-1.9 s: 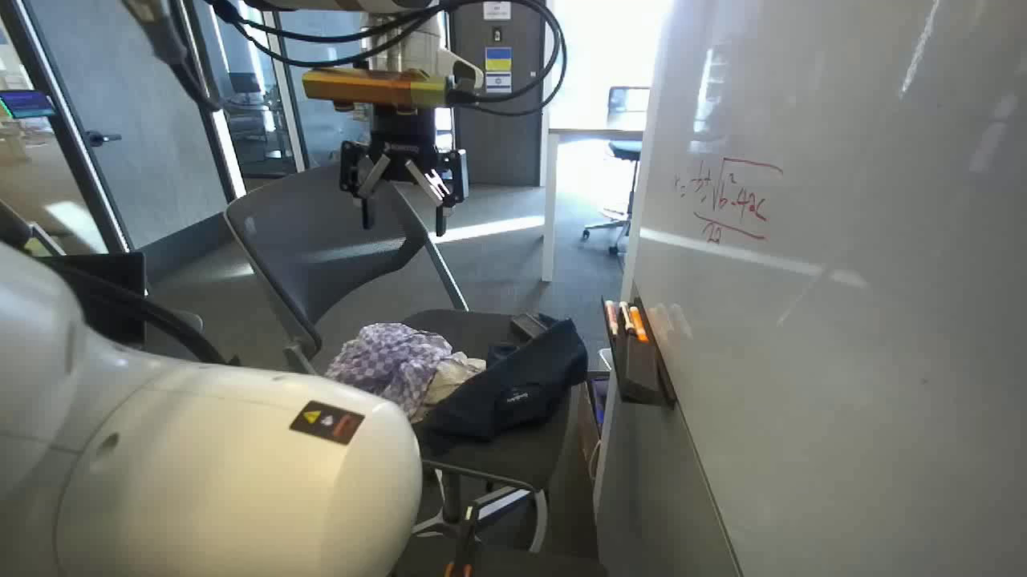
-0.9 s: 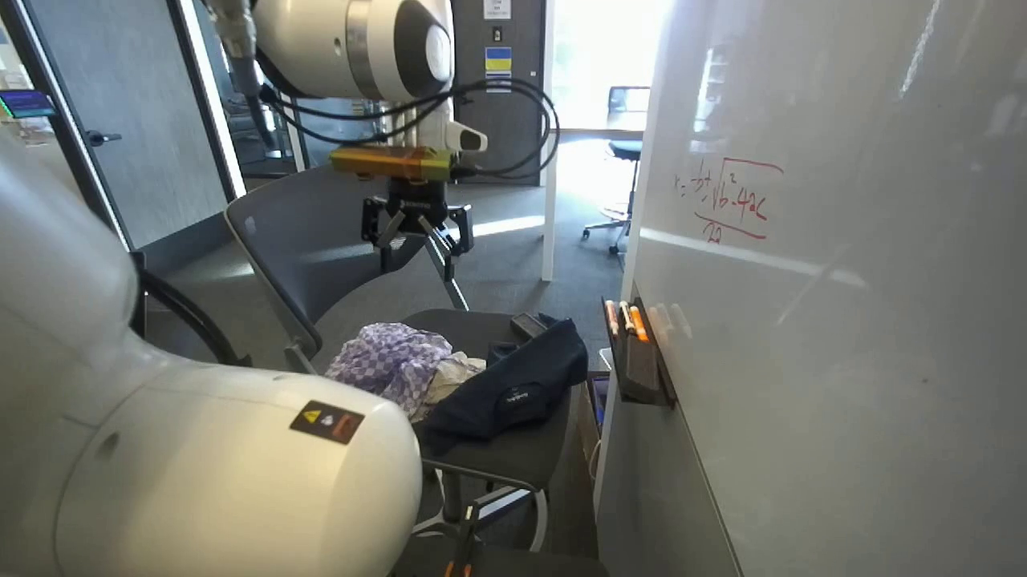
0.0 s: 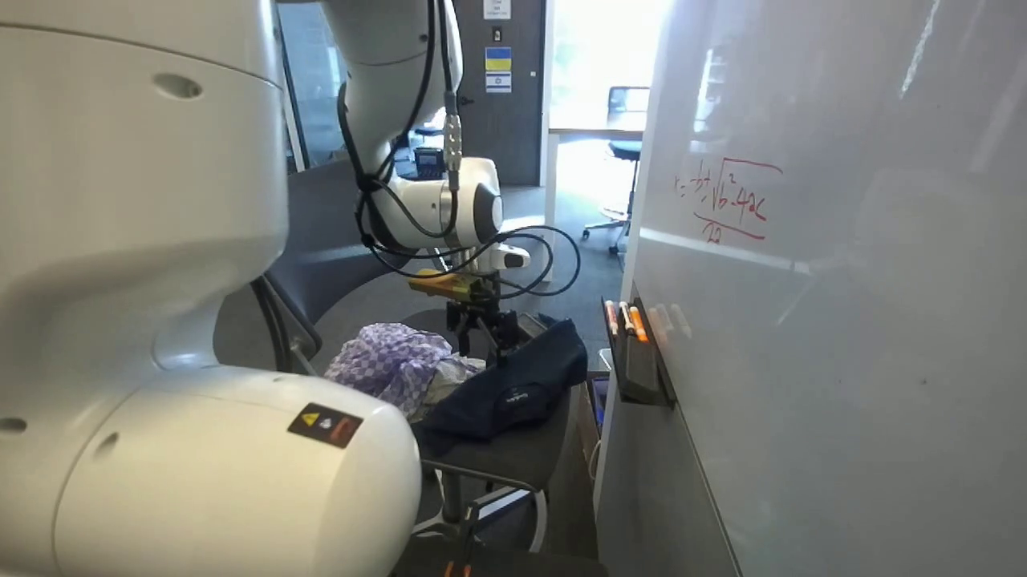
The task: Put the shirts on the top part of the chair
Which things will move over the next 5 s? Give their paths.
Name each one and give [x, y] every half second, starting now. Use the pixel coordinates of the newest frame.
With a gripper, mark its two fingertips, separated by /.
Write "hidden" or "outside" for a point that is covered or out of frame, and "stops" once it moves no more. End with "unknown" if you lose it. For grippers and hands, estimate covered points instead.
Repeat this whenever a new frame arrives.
dark navy shirt: [505, 386] [505, 386] [505, 388] [507, 370] [509, 345] [507, 305] [472, 251] [438, 197] [396, 149] [338, 120] [236, 87]
gripper: [502, 367]/[467, 357] [514, 391]/[483, 379] [508, 408]/[487, 398] [497, 403]/[493, 401] [509, 365]/[506, 364] [521, 285]/[517, 285] [491, 215]/[488, 215] [447, 163]/[443, 164] [401, 105]/[397, 106] [349, 73]/[344, 74] [244, 31]/[238, 32]

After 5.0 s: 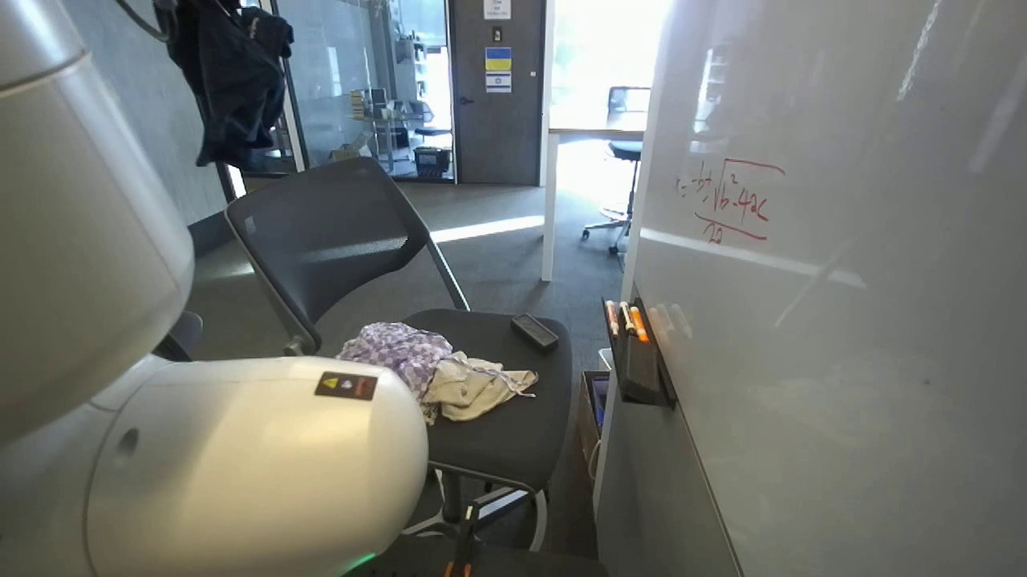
dark navy shirt: [236, 87] [279, 133] [313, 169] [327, 189] [362, 281] [379, 327] [380, 329] stops
gripper: [244, 31]/[238, 32] [282, 94]/[278, 97] [331, 136]/[327, 140] [352, 143]/[332, 163] [372, 153]/[330, 177] [400, 165]/[353, 182] [415, 226]/[369, 239] [432, 288]/[387, 292] [423, 344]/[379, 343] [437, 385]/[393, 383] [437, 397]/[409, 396]

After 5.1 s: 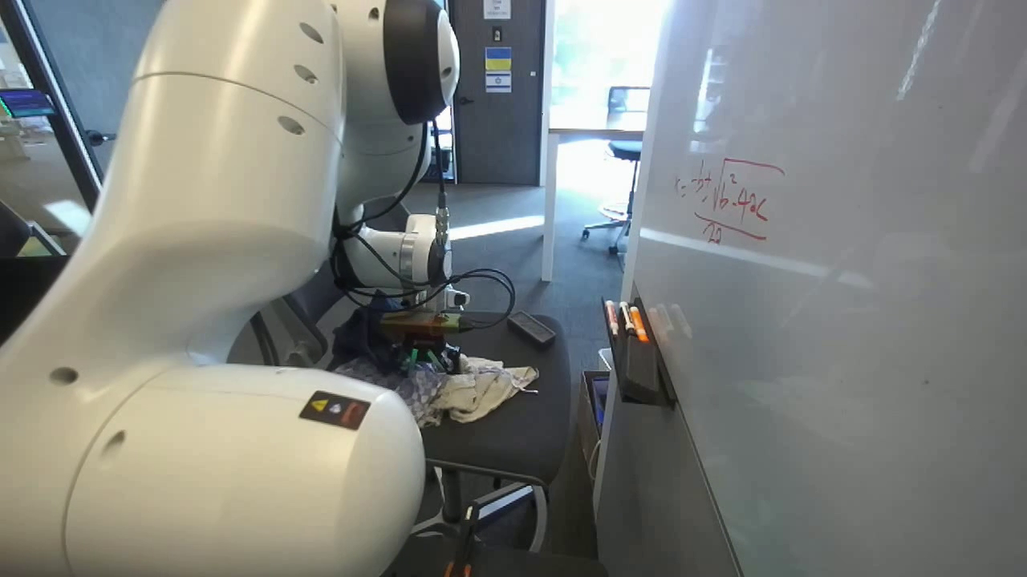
dark navy shirt: [377, 335] [379, 336] [384, 335] [396, 340] [409, 346] [418, 350] stops
purple checkered shirt: [391, 389] [399, 395] [409, 380] [421, 338] [433, 292] [403, 240] [325, 180] [290, 172] [262, 173] [239, 188] [249, 202]
beige shirt: [475, 388] [481, 383] [486, 370] [486, 338] [485, 303] [451, 259] [380, 206] [352, 198] [331, 197] [307, 200] [312, 205]
dark grey swivel chair: [404, 354] [406, 357] [410, 360] [415, 363] [421, 366] stops
black whiteboard eraser: [531, 329] [522, 321] [509, 315] hidden hidden hidden [470, 305] stops
gripper: [434, 397]/[412, 396] [427, 390]/[424, 390] [438, 352]/[435, 352] [451, 300]/[448, 300] [459, 229]/[456, 229] [425, 164]/[422, 164] [330, 113]/[326, 114] [303, 142]/[300, 144] [215, 140]/[211, 142] [192, 168]/[186, 172] [209, 178]/[180, 194]

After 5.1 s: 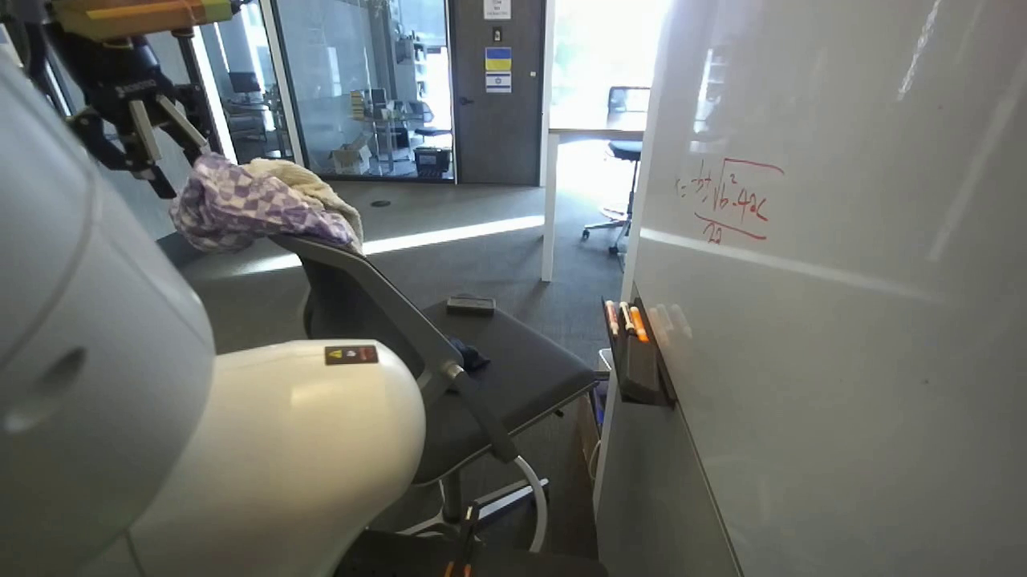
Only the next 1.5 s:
purple checkered shirt: [250, 204] [266, 250] stops
beige shirt: [313, 205] [373, 258] [404, 340] [404, 340]
gripper: [209, 177]/[175, 195] [222, 150]/[154, 176] [300, 145]/[237, 164] [350, 161]/[295, 180]

